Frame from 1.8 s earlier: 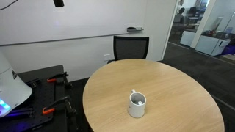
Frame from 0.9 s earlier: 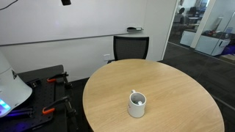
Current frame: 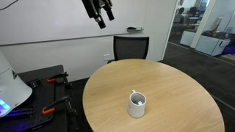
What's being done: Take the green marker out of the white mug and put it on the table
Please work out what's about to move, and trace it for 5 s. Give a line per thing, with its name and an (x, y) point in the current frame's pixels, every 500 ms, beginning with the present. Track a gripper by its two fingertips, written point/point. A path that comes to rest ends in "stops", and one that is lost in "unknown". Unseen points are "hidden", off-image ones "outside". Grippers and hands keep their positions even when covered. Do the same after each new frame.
gripper: (105, 28)/(113, 20) (110, 37)/(119, 28) (112, 41)/(124, 30) (117, 55)/(132, 45) (124, 70)/(140, 61) (125, 80)/(141, 74) (125, 87)/(141, 82) (125, 88)/(141, 83) (127, 95)/(145, 90) (133, 98)/(146, 95) (134, 101)/(144, 98)

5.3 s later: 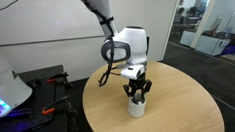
green marker: (137, 103) (137, 103) (138, 103) (139, 103) (139, 102) (140, 102) (139, 97) (141, 87) (140, 76) (130, 66) (123, 59)
gripper: (134, 101)/(143, 98) (136, 101)/(143, 99) (138, 102)/(143, 100) (139, 102)/(143, 101) (140, 102)/(143, 101) (140, 101)/(143, 100) (139, 97)/(142, 96) (139, 88)/(142, 86) (143, 72)/(146, 70) (135, 58)/(137, 56) (125, 58)/(126, 56)

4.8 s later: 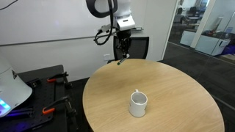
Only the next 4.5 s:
green marker: (123, 60) (121, 58) (119, 60) (117, 64) (115, 69) (115, 75) (117, 80) stops
gripper: (125, 58)/(127, 56) (125, 58)/(126, 56) (121, 55)/(122, 53) (120, 61)/(121, 59) (119, 69)/(120, 67) (120, 74)/(120, 73) (121, 78)/(121, 76) (123, 78)/(123, 73) (125, 69)/(127, 63) (119, 61)/(121, 55)

